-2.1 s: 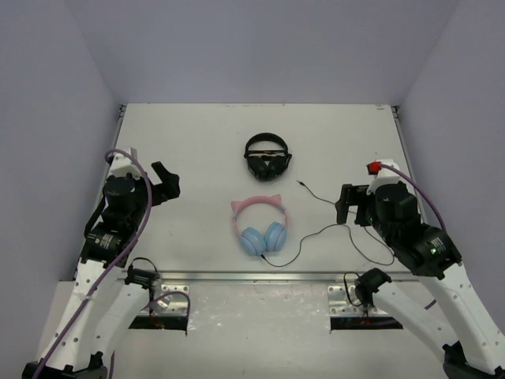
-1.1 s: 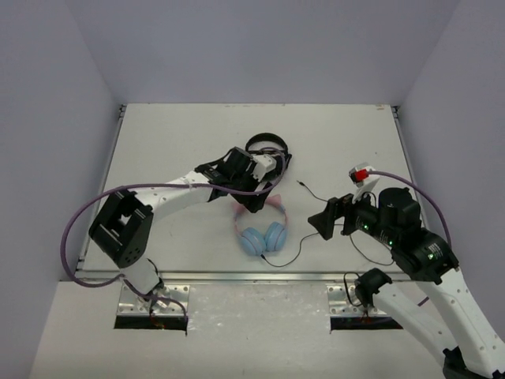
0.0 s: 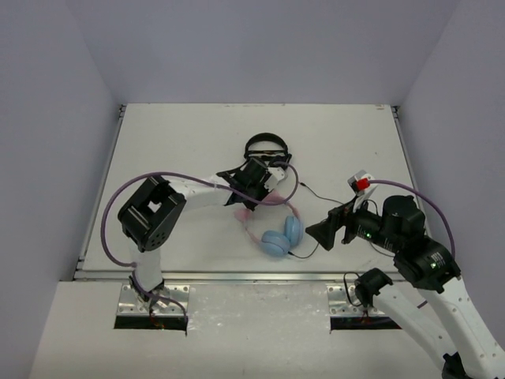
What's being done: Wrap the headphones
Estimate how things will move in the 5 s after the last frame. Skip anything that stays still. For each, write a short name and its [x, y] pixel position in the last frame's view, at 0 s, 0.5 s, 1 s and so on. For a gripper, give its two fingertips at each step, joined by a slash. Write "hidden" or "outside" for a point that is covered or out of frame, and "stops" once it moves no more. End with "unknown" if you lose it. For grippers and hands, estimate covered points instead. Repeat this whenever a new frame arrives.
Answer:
pink and blue cat-ear headphones: [271, 226] [252, 185] [233, 148] [229, 144] [225, 144] [230, 152] [256, 181] [277, 208] [279, 216] stops
thin black audio cable: [346, 227] [338, 216] [329, 207] [322, 208] [319, 205] [318, 202] [322, 207] [324, 213] [321, 212] stops
robot's left gripper: [258, 202]/[258, 203] [226, 175]/[227, 176] [181, 145]/[183, 145] [176, 139]/[177, 138] [178, 141]/[180, 141] [171, 139]/[172, 139] [230, 162]/[231, 163] [255, 174]/[256, 175] [259, 184]/[260, 186] [262, 187]/[263, 188] [254, 180]/[255, 182]
robot's right gripper: [307, 228]/[327, 213] [307, 221]/[328, 202] [287, 221]/[299, 193] [290, 189]/[307, 165] [283, 175]/[295, 160] [309, 164]/[309, 163] [305, 165]/[305, 165] [300, 179]/[300, 178] [304, 167]/[304, 167] [302, 170]/[302, 170] [295, 169]/[297, 168]

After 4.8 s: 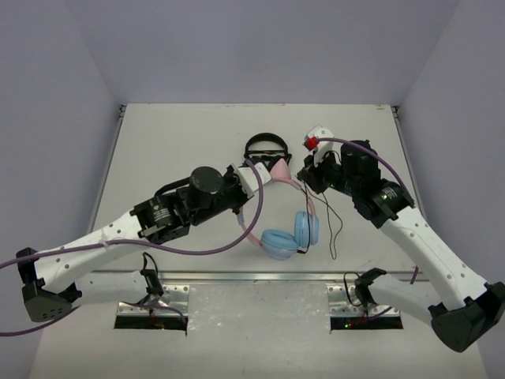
pink and blue cat-ear headphones: [279, 216] [279, 208] [278, 155] [266, 134] [213, 164] [244, 190] [229, 173] [249, 201] [284, 228] [280, 213] [280, 201]
thin black audio cable: [320, 213] [314, 204] [307, 161] [311, 174] [314, 193] [312, 229] [296, 227] [306, 220] [321, 225] [318, 223] [316, 213]
robot's left gripper: [258, 184]/[259, 185] [247, 174]/[248, 175] [230, 124]/[231, 124] [217, 117]/[218, 117] [166, 151]/[168, 151] [200, 164]/[202, 165] [178, 148]/[180, 148] [216, 174]/[217, 175] [265, 195]/[265, 196] [255, 182]/[256, 183] [242, 160]/[243, 161]
robot's right gripper: [299, 172]/[299, 172] [285, 173]/[291, 165] [264, 180]/[265, 177] [279, 176]/[279, 176] [305, 197]/[329, 190] [277, 225]/[284, 202] [278, 209]/[278, 209] [311, 174]/[311, 174] [303, 186]/[303, 186] [306, 181]/[306, 181] [304, 173]/[304, 173]

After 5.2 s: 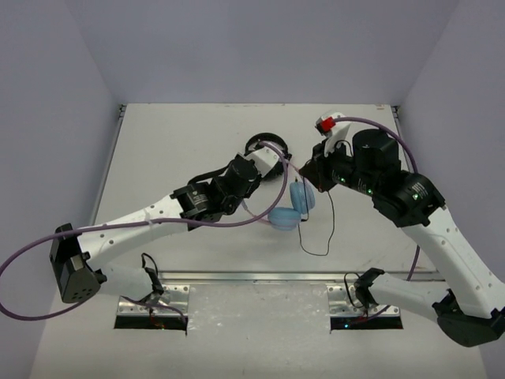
pink and blue cat-ear headphones: [281, 197] [286, 238] [283, 223] [281, 204] [273, 175] [244, 108] [221, 81] [230, 103] [245, 132] [261, 164] [271, 188]
thin black audio cable: [316, 209] [317, 227] [310, 213] [302, 195] [288, 168] [253, 111] [237, 107] [249, 146] [266, 165] [286, 170] [294, 179]
robot's left gripper: [248, 168]/[249, 169] [267, 203]/[267, 204] [259, 199]/[260, 200] [247, 182]/[247, 184] [229, 148]/[230, 148] [192, 114]/[193, 114] [171, 98]/[172, 98] [177, 106]/[178, 105] [197, 124]/[198, 124] [227, 147]/[228, 147] [242, 163]/[243, 164]
robot's right gripper: [300, 171]/[300, 171] [308, 181]/[308, 181] [307, 182]/[307, 182] [291, 181]/[294, 178] [256, 191]/[256, 190] [255, 207]/[255, 207] [268, 219]/[268, 219] [260, 227]/[260, 227] [277, 193]/[277, 193] [274, 157]/[274, 157] [298, 137]/[298, 137]

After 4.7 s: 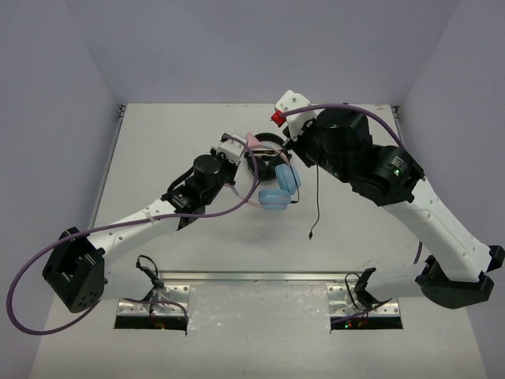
pink and blue cat-ear headphones: [267, 178] [276, 198] [275, 195] [277, 164] [269, 125] [258, 95] [250, 98] [259, 158] [274, 207] stops
thin black audio cable: [295, 175] [293, 182] [293, 179] [287, 157] [272, 126] [261, 107] [253, 112] [265, 165] [278, 203] stops
robot's left gripper: [236, 156]/[237, 157] [254, 171]/[255, 172] [248, 163]/[249, 164] [237, 141]/[238, 141] [217, 110]/[218, 110] [206, 99]/[207, 99] [200, 107]/[201, 107] [224, 161]/[226, 161] [254, 186]/[255, 186] [255, 185]/[256, 186] [252, 182]/[253, 183]
robot's right gripper: [294, 137]/[294, 137] [309, 130]/[309, 130] [323, 138]/[323, 138] [304, 154]/[304, 154] [271, 170]/[271, 170] [253, 206]/[253, 206] [245, 215]/[245, 215] [259, 195]/[259, 195] [281, 188]/[281, 188] [293, 174]/[293, 174] [302, 172]/[303, 170]

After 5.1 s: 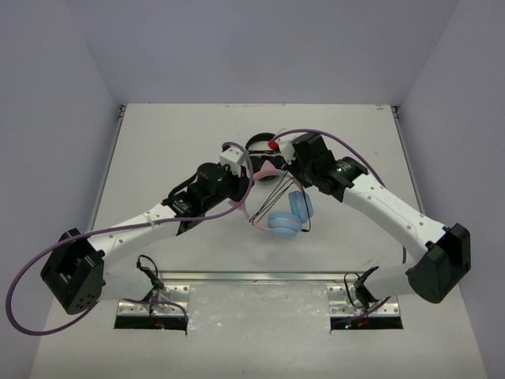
pink and blue cat-ear headphones: [276, 204] [274, 193] [273, 182] [266, 169] [246, 155] [216, 142] [207, 155] [208, 162] stops
thin black audio cable: [281, 201] [280, 189] [279, 177] [272, 165] [248, 152] [221, 139] [212, 154] [212, 160] stops
robot's left gripper: [252, 181]/[253, 182] [248, 175]/[249, 175] [248, 169]/[249, 170] [237, 152]/[238, 152] [214, 141]/[215, 141] [194, 120]/[195, 120] [199, 127]/[199, 127] [207, 140]/[207, 141] [214, 141]/[214, 143] [210, 128]/[212, 141] [206, 107]/[214, 129]
robot's right gripper: [302, 172]/[304, 170] [301, 179]/[312, 170] [304, 180]/[324, 169] [318, 183]/[346, 181] [332, 176]/[360, 180] [319, 204]/[341, 201] [314, 229]/[333, 223] [313, 232]/[332, 225] [310, 235]/[329, 231] [309, 231]/[327, 228] [307, 233]/[325, 229]

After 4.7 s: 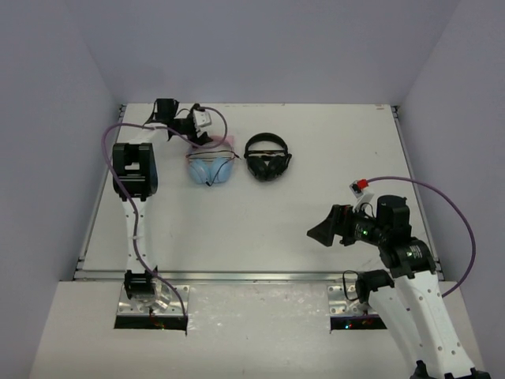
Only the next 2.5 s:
robot's left gripper: [208, 122]/[213, 139] [202, 100]/[214, 120] [133, 76]/[164, 66] [109, 190]/[140, 177] [119, 193]/[149, 181] [127, 189]/[157, 180]
robot's right gripper: [308, 232]/[326, 229] [307, 232]/[325, 228] [321, 206]/[345, 204] [346, 214]/[376, 211] [342, 210]/[372, 207] [337, 211]/[366, 209]

